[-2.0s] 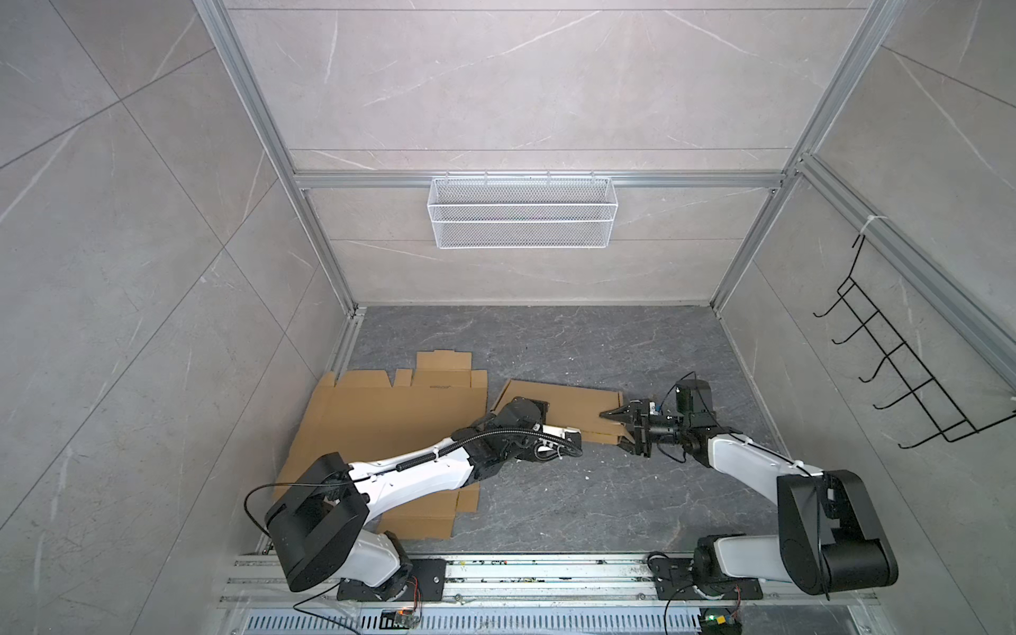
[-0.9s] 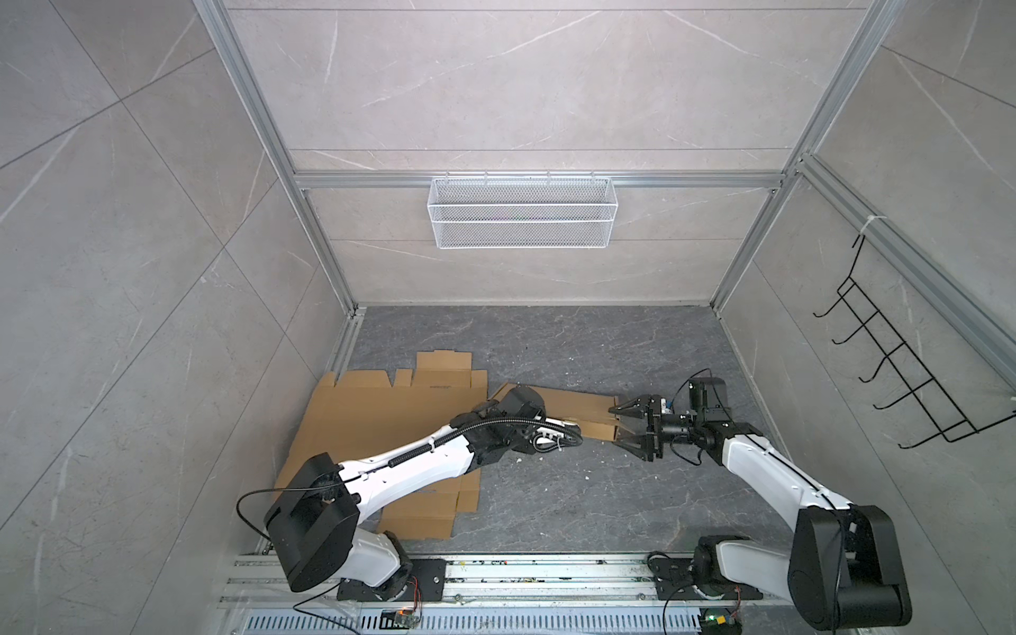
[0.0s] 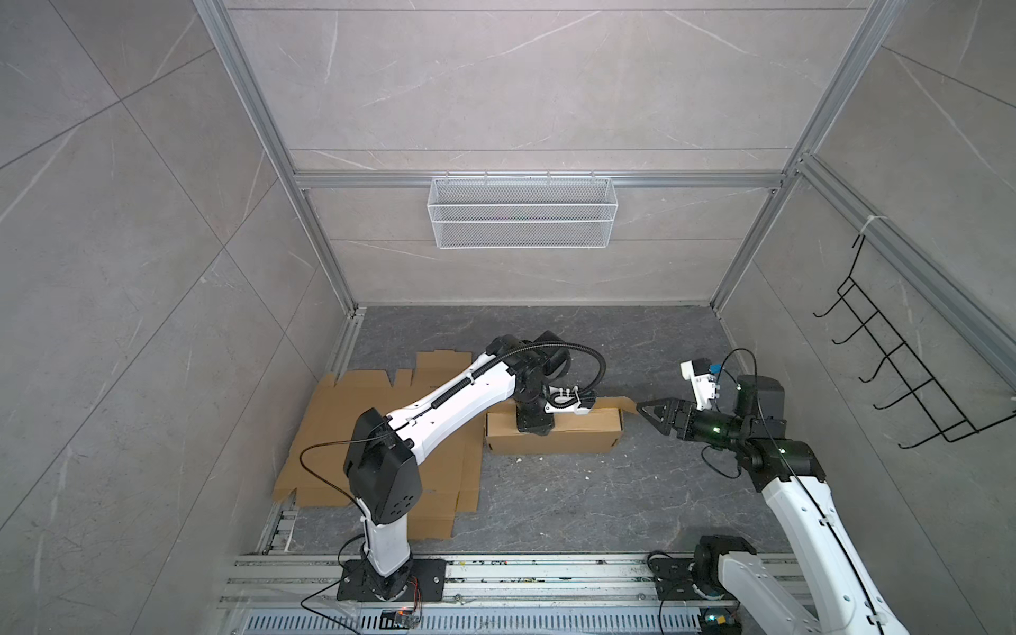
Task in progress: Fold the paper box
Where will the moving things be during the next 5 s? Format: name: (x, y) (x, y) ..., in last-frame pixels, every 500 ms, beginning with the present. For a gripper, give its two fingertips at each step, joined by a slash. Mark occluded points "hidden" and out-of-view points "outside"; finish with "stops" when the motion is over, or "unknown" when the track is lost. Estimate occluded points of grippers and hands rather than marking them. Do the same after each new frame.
left gripper: (537, 433)/(537, 421) (536, 429)/(536, 416) (535, 425)/(535, 412) (535, 420)/(535, 407) (535, 419)/(535, 406) (535, 419)/(535, 406) (535, 419)/(535, 406) (535, 418)/(535, 405) (535, 416)/(535, 403) (522, 410)/(523, 399) (502, 404)/(504, 394)
right gripper: (637, 405)/(641, 413) (627, 403)/(631, 411) (617, 401)/(621, 409) (609, 397)/(612, 405) (613, 378)/(619, 387) stops

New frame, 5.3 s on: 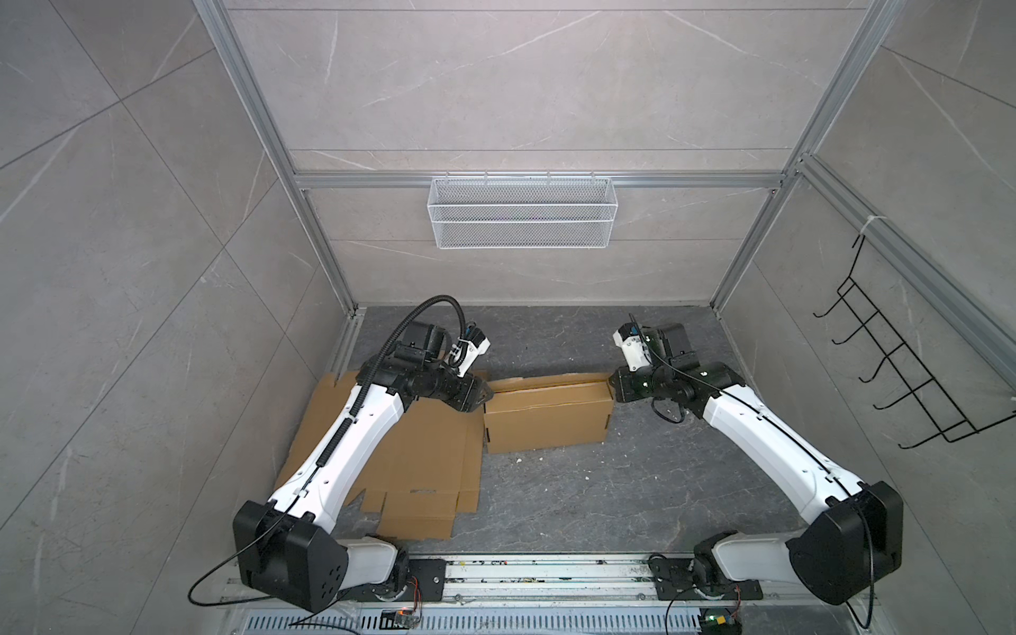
left gripper: (489, 400)/(492, 391) (482, 396)/(484, 388) (479, 395)/(481, 387) (482, 397)/(483, 388) (484, 403)/(484, 394) (485, 408)/(485, 399) (486, 411)/(486, 402) (486, 411)/(486, 402) (487, 411)/(487, 402) (489, 412)/(489, 403) (495, 421)/(497, 414)
right gripper: (610, 378)/(613, 387) (609, 378)/(612, 388) (608, 379)/(611, 389) (609, 383)/(612, 392) (610, 384)/(613, 394) (608, 385)/(612, 394) (606, 387)/(610, 395) (577, 400)/(584, 405) (552, 423)/(556, 410) stops

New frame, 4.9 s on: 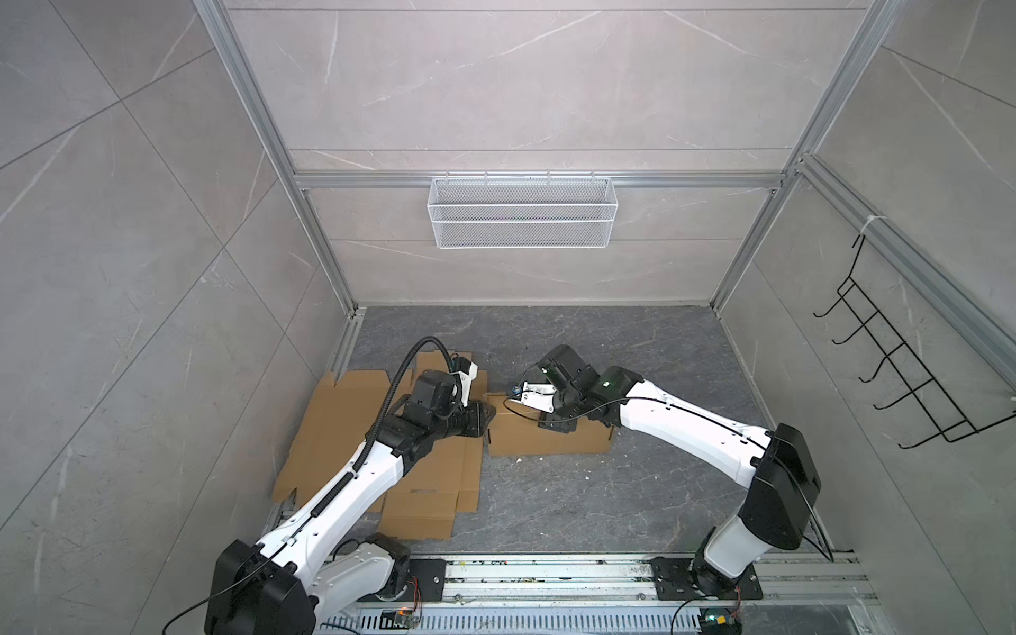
folded brown cardboard box: (549, 424) (548, 421) (548, 421) (548, 421) (548, 421) (549, 422) (552, 424) (552, 424) (552, 424) (566, 424) (584, 431)
left gripper: (494, 418)/(495, 410) (476, 404)/(485, 392) (472, 391)/(484, 376) (483, 391)/(490, 380) (490, 392)/(493, 386) (495, 393)/(498, 386) (494, 395)/(497, 389) (494, 397)/(497, 391) (492, 398)/(495, 392) (507, 406)/(509, 400) (527, 431)/(529, 424)
right gripper: (554, 430)/(557, 418) (555, 431)/(558, 419) (554, 434)/(557, 422) (553, 435)/(557, 422) (552, 435)/(556, 422) (552, 436)/(556, 423) (552, 438)/(557, 425) (610, 405)/(614, 416) (606, 421)/(610, 429) (621, 414)/(624, 421) (634, 428)/(637, 434)

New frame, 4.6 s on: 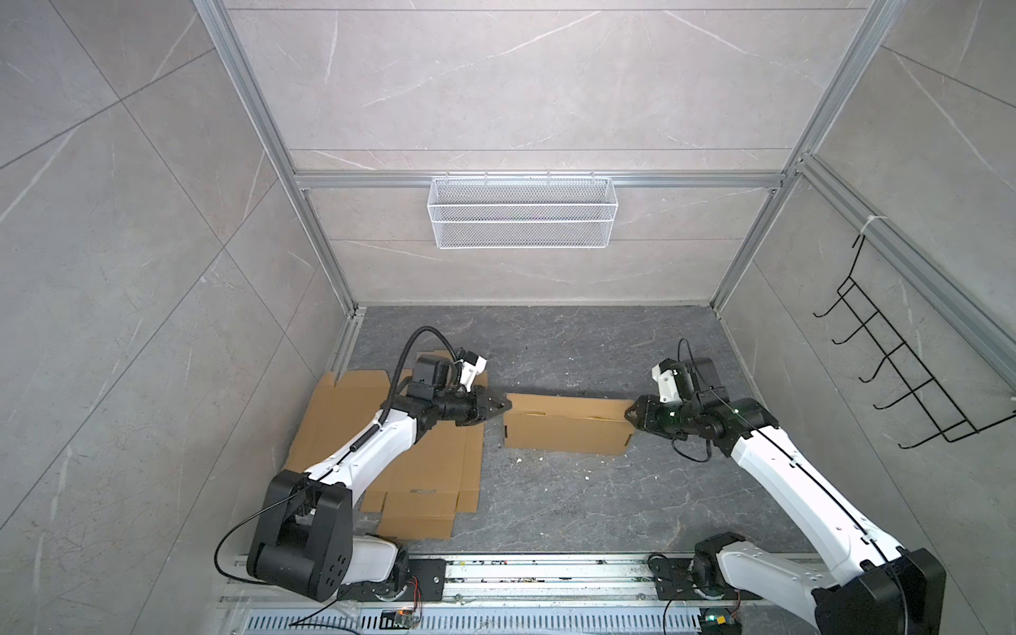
folded brown cardboard box: (568, 424) (587, 433) (594, 440) (598, 440) (632, 442) (673, 445) (714, 448) stops
left gripper: (510, 408)/(511, 402) (532, 437)/(533, 430) (531, 464)/(533, 457) (550, 439)/(550, 431) (586, 435)/(586, 427) (626, 436)/(625, 429) (667, 438)/(665, 430) (592, 418)/(592, 405) (470, 405)/(467, 394) (433, 440)/(432, 432) (432, 437)/(430, 429)
right gripper: (624, 413)/(627, 419) (637, 432)/(640, 438) (649, 432)/(652, 438) (638, 417)/(641, 424) (636, 405)/(640, 412) (638, 393)/(642, 401) (640, 381)/(645, 391) (632, 367)/(641, 381) (519, 424)/(522, 432) (473, 440)/(475, 446) (465, 437)/(468, 443)

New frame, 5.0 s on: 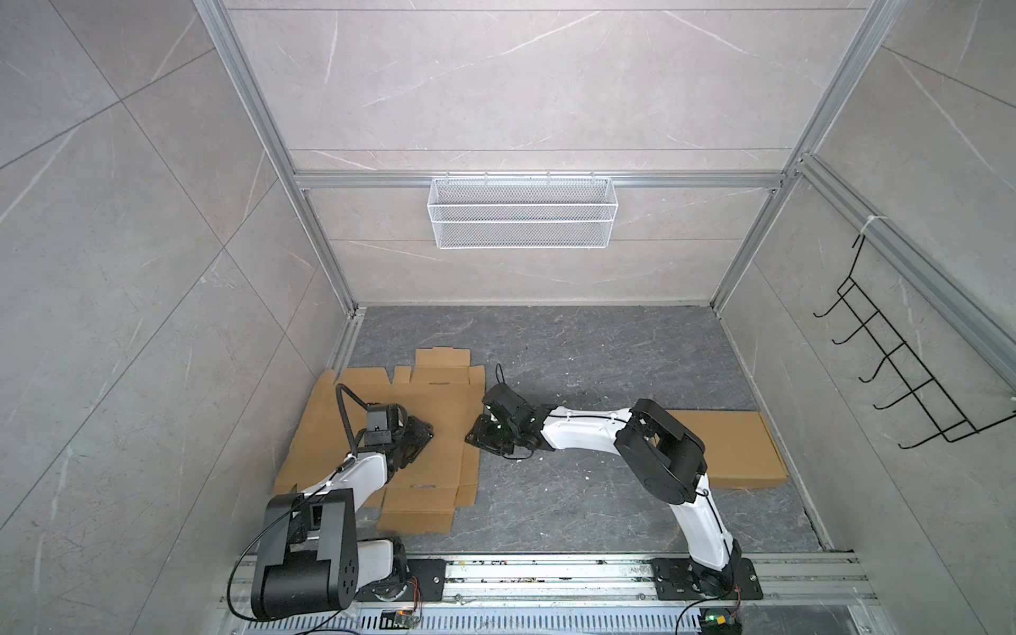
unfolded cardboard box blank: (392, 438) (391, 438) (391, 437) (418, 436) (489, 428) (550, 409) (537, 422) (531, 430) stops
left gripper: (432, 437)/(430, 429) (431, 434)/(430, 426) (431, 430)/(429, 423) (431, 413)/(431, 404) (437, 380)/(442, 367) (460, 368)/(466, 356) (471, 356)/(476, 344) (485, 344)/(489, 335) (492, 346)/(495, 338) (474, 352)/(477, 344) (448, 375)/(453, 366)
right gripper: (465, 437)/(468, 443) (468, 436)/(470, 442) (470, 435)/(472, 442) (496, 422)/(499, 429) (550, 390)/(557, 397) (566, 369)/(575, 377) (550, 390)/(560, 395) (549, 386)/(558, 391) (548, 368)/(557, 371) stops

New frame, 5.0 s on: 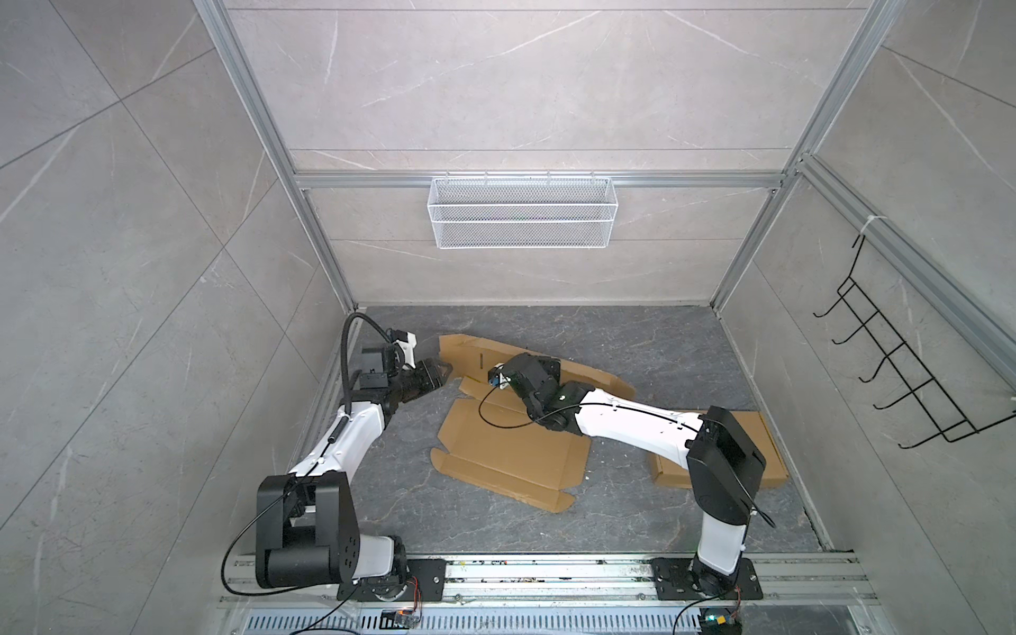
left gripper: (448, 378)/(452, 368) (467, 390)/(470, 381) (465, 386)/(469, 377) (453, 374)/(458, 365) (444, 365)/(449, 356) (444, 364)/(449, 356) (443, 362)/(448, 354) (439, 359)/(444, 351) (444, 360)/(448, 352) (454, 368)/(459, 359) (468, 386)/(473, 376)

